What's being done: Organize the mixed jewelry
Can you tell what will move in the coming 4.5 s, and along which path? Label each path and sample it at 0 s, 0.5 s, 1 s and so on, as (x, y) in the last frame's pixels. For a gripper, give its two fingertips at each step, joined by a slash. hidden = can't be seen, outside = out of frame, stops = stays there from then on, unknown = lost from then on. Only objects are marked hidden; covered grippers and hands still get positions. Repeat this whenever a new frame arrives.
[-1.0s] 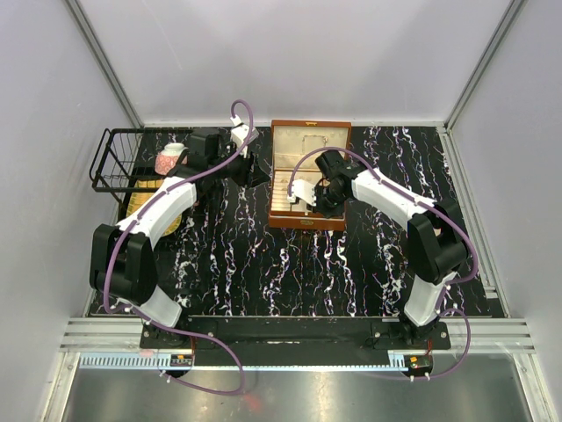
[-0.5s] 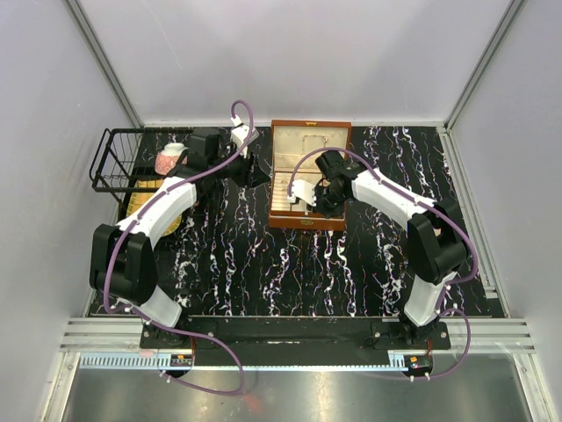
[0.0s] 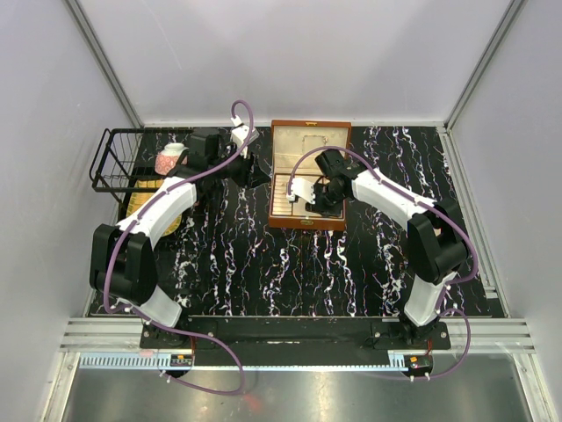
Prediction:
brown jewelry box: (309, 175) (309, 175) (309, 175) (309, 175) (309, 180) (308, 195) stops
robot's left gripper: (264, 173)/(270, 179) (261, 164)/(272, 171) (263, 139)/(280, 149) (267, 128)/(285, 142) (273, 137)/(287, 153) (269, 151)/(281, 171) (286, 175)/(299, 196) (293, 190)/(308, 210) (291, 189)/(307, 209) (263, 144)/(288, 163)
robot's right gripper: (325, 215)/(325, 209) (324, 204)/(327, 192) (327, 201)/(338, 180) (331, 202)/(344, 182) (334, 205)/(348, 186) (337, 203)/(352, 184) (340, 203)/(356, 184) (354, 200)/(373, 182) (366, 195)/(386, 180) (373, 170)/(402, 160)

